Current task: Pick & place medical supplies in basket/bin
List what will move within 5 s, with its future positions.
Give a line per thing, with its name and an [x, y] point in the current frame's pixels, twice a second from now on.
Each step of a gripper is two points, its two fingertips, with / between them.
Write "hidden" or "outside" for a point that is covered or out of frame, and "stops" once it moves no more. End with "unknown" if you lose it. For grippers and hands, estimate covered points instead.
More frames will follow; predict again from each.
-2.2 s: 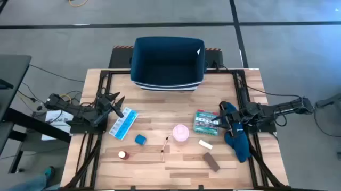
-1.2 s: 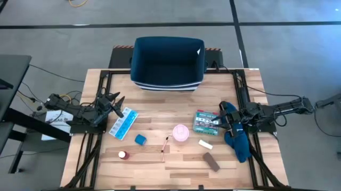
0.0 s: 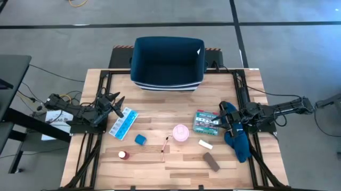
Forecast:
white gauze roll: [206, 144] [206, 144] [206, 144] [206, 144] [206, 144] [206, 144] [206, 144] [206, 144] [206, 144] [204, 147] [200, 140]
robot's left gripper: [120, 92]/[124, 96] [120, 92]/[124, 96] [120, 92]/[124, 96] [120, 92]/[124, 96] [121, 93]/[125, 96] [123, 95]/[126, 97] [116, 90]/[119, 91] stops
robot's right gripper: [212, 126]/[210, 121] [212, 126]/[210, 121] [212, 126]/[210, 121] [212, 126]/[210, 121] [212, 125]/[210, 121] [213, 127]/[212, 122] [219, 122]/[217, 117] [210, 126]/[208, 119] [209, 143]/[208, 136] [206, 150]/[206, 143] [204, 150]/[203, 146]

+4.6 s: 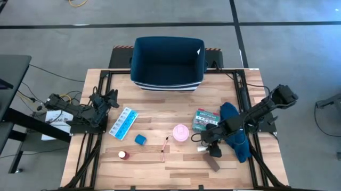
white gauze roll: [204, 148] [199, 138] [192, 112] [185, 82] [178, 57] hidden hidden hidden hidden hidden hidden
robot's left gripper: [114, 89]/[117, 90] [114, 90]/[117, 90] [114, 90]/[118, 90] [115, 90]/[118, 90] [115, 90]/[118, 91] [116, 89]/[119, 90] [116, 78]/[121, 83] [119, 70]/[126, 75] [138, 115]/[137, 123] [127, 112]/[128, 118] [132, 122]/[131, 129]
robot's right gripper: [206, 150]/[205, 143] [204, 150]/[204, 148] [192, 111]/[192, 109] [187, 55]/[187, 54] [174, 61]/[176, 58] [173, 61]/[176, 52] [171, 66]/[173, 58] [180, 84]/[182, 76] [178, 104]/[180, 98] [175, 110]/[176, 104] [175, 111]/[176, 105]

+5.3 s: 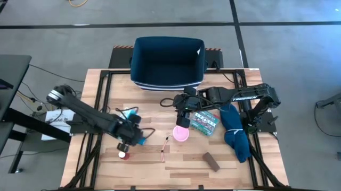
blue bandage roll: [140, 140] hidden hidden hidden hidden [151, 74] [150, 76] stops
robot's left gripper: [139, 132]/[136, 138] [143, 140]/[140, 145] [144, 135]/[141, 140] [142, 135]/[141, 139] [149, 125]/[149, 126] [151, 74]/[151, 75] [156, 57]/[157, 60] [156, 54]/[158, 62] [156, 54]/[159, 62] [158, 54]/[160, 62] [159, 55]/[162, 63]
robot's right gripper: [176, 111]/[177, 106] [178, 111]/[179, 106] [178, 111]/[179, 106] [178, 111]/[179, 106] [178, 111]/[179, 106] [181, 113]/[182, 109] [180, 114]/[181, 109] [182, 118]/[183, 111] [202, 153]/[208, 146] [206, 165]/[212, 158] [210, 169]/[216, 162]

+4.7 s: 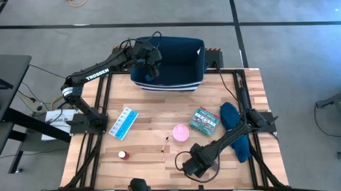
robot's left gripper: [159, 54]/[161, 62] [160, 56]/[163, 64] [161, 56]/[163, 64] [166, 64]/[167, 72] [141, 53]/[144, 64] [131, 53]/[135, 63] [147, 60]/[150, 69] [142, 85]/[143, 93] [121, 116]/[124, 124] [121, 137]/[123, 145] [120, 148]/[121, 157]
robot's right gripper: [206, 165]/[212, 157] [211, 168]/[217, 162] [204, 168]/[206, 166] [171, 148]/[172, 145] [178, 87]/[179, 84] [180, 63]/[182, 60] [177, 72]/[180, 65] [185, 68]/[190, 60] [183, 86]/[187, 79] [181, 99]/[183, 92] [180, 97]/[182, 91]

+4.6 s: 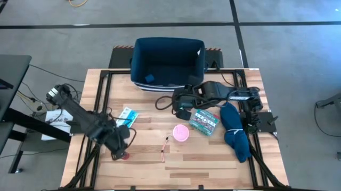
red bottle with white cap: [124, 155] hidden hidden hidden hidden hidden hidden hidden hidden [153, 68] [158, 74]
robot's left gripper: [119, 139]/[122, 148] [120, 147]/[121, 156] [121, 147]/[121, 156] [120, 147]/[121, 156] [120, 148]/[121, 156] [120, 149]/[120, 155] [128, 144]/[128, 148] [146, 107]/[145, 111] [148, 59]/[150, 64] [148, 66]/[150, 69] [146, 64]/[150, 70]

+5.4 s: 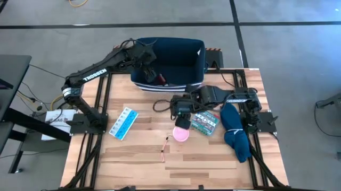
round pink case with strap: [181, 133] [181, 133] [181, 133] [181, 133] [181, 133] [182, 132] [183, 132] [185, 131] [187, 129] stops
robot's left gripper: [148, 59]/[153, 65] [137, 73]/[141, 80] [139, 81]/[142, 89] stops
robot's right gripper: [179, 111]/[181, 105] [176, 141]/[175, 135] [166, 146]/[164, 139] [168, 138]/[166, 132] [166, 138]/[164, 134] [168, 138]/[167, 133] [169, 140]/[168, 136] [170, 138]/[170, 136] [173, 137]/[173, 135] [175, 137]/[173, 132] [175, 134]/[174, 131]

